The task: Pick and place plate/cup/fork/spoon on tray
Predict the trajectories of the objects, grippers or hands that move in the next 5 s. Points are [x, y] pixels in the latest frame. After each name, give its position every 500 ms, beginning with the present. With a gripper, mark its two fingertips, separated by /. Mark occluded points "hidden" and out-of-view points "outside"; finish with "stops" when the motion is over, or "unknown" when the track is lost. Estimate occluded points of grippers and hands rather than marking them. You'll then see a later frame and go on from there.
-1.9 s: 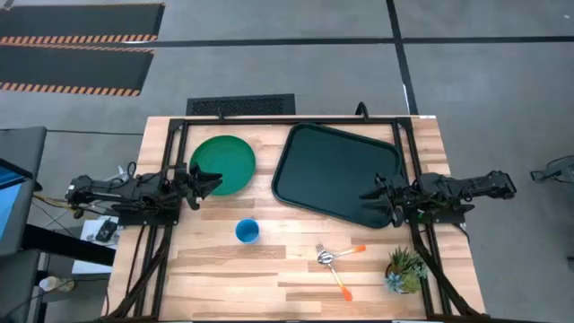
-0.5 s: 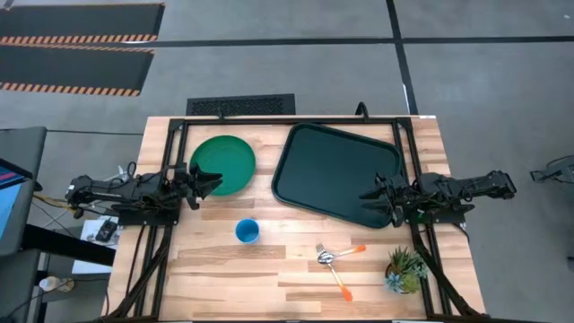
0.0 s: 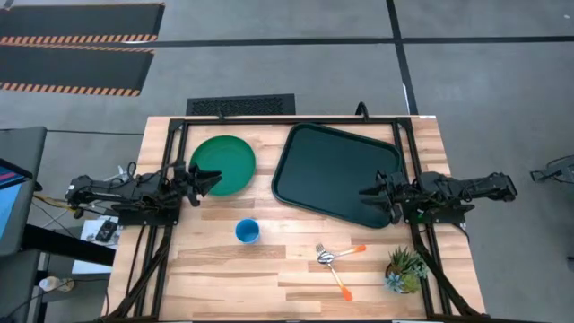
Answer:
green plate: [222, 165] [222, 165] [222, 165] [222, 165] [222, 165] [222, 165] [222, 165] [222, 165] [224, 166] [233, 163] [246, 156]
robot's left gripper: [222, 173]/[222, 177] [221, 170]/[221, 173] [211, 155]/[210, 154] [200, 141]/[197, 141] [211, 128]/[217, 130] [198, 127]/[213, 131] [196, 126]/[210, 132] [198, 143]/[210, 148] [201, 145]/[208, 148] [206, 149]/[206, 149] [219, 141]/[219, 141]
robot's right gripper: [362, 201]/[359, 192] [364, 197]/[360, 190] [372, 176]/[367, 173] [370, 171]/[366, 168] [367, 156]/[367, 152] [357, 162]/[359, 158] [357, 163]/[359, 158] [357, 163]/[359, 158] [357, 163]/[359, 158] [358, 162]/[359, 158] [353, 153]/[357, 148]

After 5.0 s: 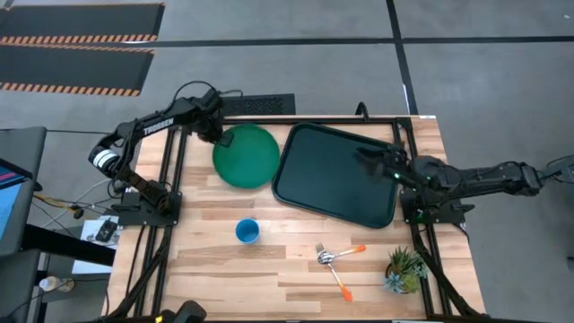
green plate: [246, 156] [260, 136] [272, 132] [275, 136] [278, 143] [291, 168] [307, 170] [310, 174] stops
robot's left gripper: [219, 141]/[219, 141] [229, 120]/[229, 120] [239, 118]/[240, 118] [242, 119]/[242, 119] [242, 118]/[243, 118] [235, 117]/[247, 124] [235, 115]/[248, 123] [238, 115]/[251, 123] [238, 115]/[251, 123] [240, 117]/[252, 124] [235, 170]/[239, 183]
robot's right gripper: [353, 153]/[357, 148] [326, 142]/[335, 137] [308, 135]/[317, 131] [305, 138]/[310, 136] [309, 142]/[309, 142] [319, 172]/[320, 172] [335, 161]/[335, 161] [338, 167]/[338, 167] [336, 169]/[338, 168] [332, 167]/[340, 166] [341, 151]/[350, 150]

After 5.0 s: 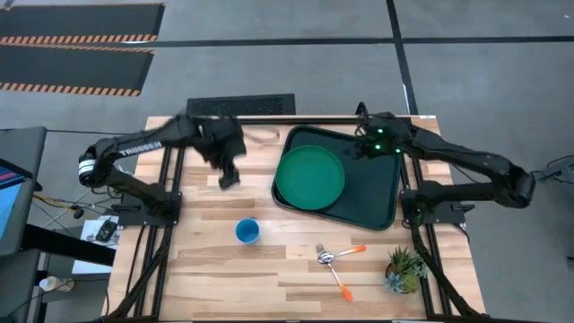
blue cup: [248, 231] [248, 231] [248, 231] [247, 230] [258, 191] [278, 139] [293, 123] [297, 129] [298, 135] [300, 144] [297, 151]
robot's left gripper: [235, 170]/[239, 183] [241, 197]/[245, 214] [241, 206]/[245, 221] [240, 215]/[242, 223] [248, 197]/[249, 197] [273, 119]/[273, 119] [293, 115]/[293, 115] [291, 117]/[291, 117] [293, 126]/[293, 126] [296, 134]/[296, 134] [296, 142]/[296, 142]
robot's right gripper: [341, 151]/[350, 150] [346, 149]/[354, 148] [347, 152]/[355, 151] [347, 152]/[355, 151] [346, 151]/[354, 150] [347, 152]/[356, 152] [347, 152]/[356, 152] [347, 149]/[356, 148] [339, 157]/[347, 152] [330, 152]/[338, 147] [325, 155]/[333, 149]

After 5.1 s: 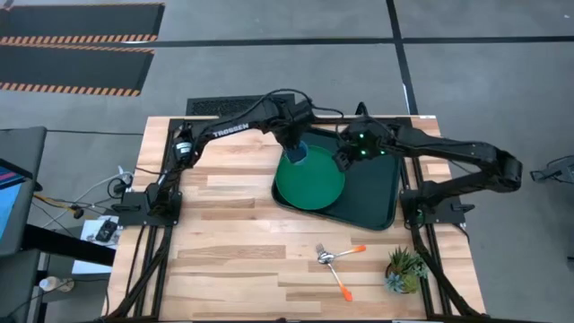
blue cup: [296, 153] [281, 147] [289, 187] [299, 221] [310, 227] [311, 228] [311, 228] [311, 228] [313, 225] [316, 172] [312, 135]
robot's left gripper: [292, 141]/[292, 141] [276, 137]/[276, 137] [286, 174]/[286, 174] [295, 207]/[295, 207] [305, 218]/[305, 218] [311, 212]/[315, 221] [295, 192]/[303, 209] [268, 179]/[279, 196] [264, 178]/[275, 195] [263, 167]/[274, 184] [263, 152]/[275, 167]
robot's right gripper: [331, 158]/[338, 152] [340, 164]/[348, 157] [348, 187]/[354, 179] [352, 211]/[358, 202] [354, 224]/[361, 214] [354, 228]/[360, 218] [337, 222]/[344, 212] [313, 224]/[321, 214] [318, 220]/[319, 219] [321, 166]/[321, 166] [316, 117]/[316, 117]

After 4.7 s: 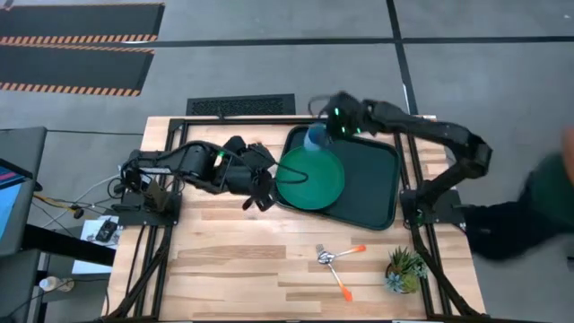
blue cup: [317, 137] [309, 134] [305, 132] stops
spoon with orange handle: [341, 254] [341, 254] [341, 254] [341, 254] [341, 254] [341, 254] [341, 254] [343, 254] [350, 243] [360, 213] [358, 194]
fork with orange handle: [334, 273] [334, 273] [334, 273] [334, 273] [334, 273] [334, 273] [334, 273] [332, 265] [328, 253] stops
robot's left gripper: [263, 161]/[275, 177] [262, 146]/[275, 161] [262, 142]/[274, 157] [259, 129]/[270, 145] [240, 107]/[252, 122] [235, 99]/[246, 114] [233, 98]/[244, 112] [233, 97]/[244, 113] [232, 95]/[243, 111] [237, 95]/[247, 109] [272, 104]/[276, 114]
robot's right gripper: [323, 131]/[323, 131] [310, 118]/[310, 118] [308, 124]/[309, 123] [308, 123]/[315, 119] [345, 144]/[355, 138] [346, 240]/[347, 228] [345, 261]/[344, 249] [344, 257]/[344, 252] [348, 260]/[348, 260] [350, 207]/[350, 207] [356, 194]/[356, 194]

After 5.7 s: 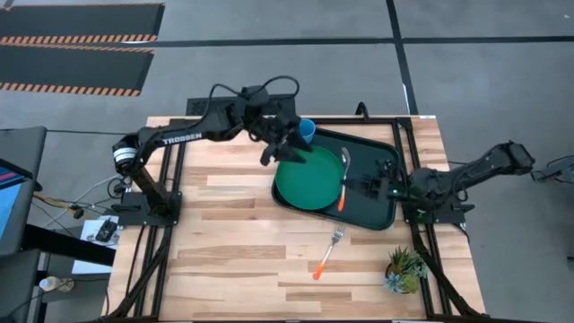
spoon with orange handle: [343, 179] [332, 178] [321, 177] [309, 176] [308, 173] [307, 169] [306, 163] [305, 159] [303, 160] stops
robot's left gripper: [312, 151]/[306, 161] [315, 152]/[308, 162] [313, 159]/[302, 167] [318, 158]/[307, 167] [317, 163]/[306, 172] [314, 163]/[313, 164] [313, 160]/[313, 160] [309, 153]/[309, 153] [307, 162]/[307, 162] stops
robot's right gripper: [344, 181]/[344, 181] [328, 181]/[328, 181] [314, 180]/[314, 180] [311, 178]/[311, 178] [310, 174]/[310, 174] [310, 174]/[310, 174] [313, 179]/[307, 175] [322, 166]/[320, 160] [319, 152]/[319, 143] [313, 152]/[313, 141] [310, 152]/[310, 141]

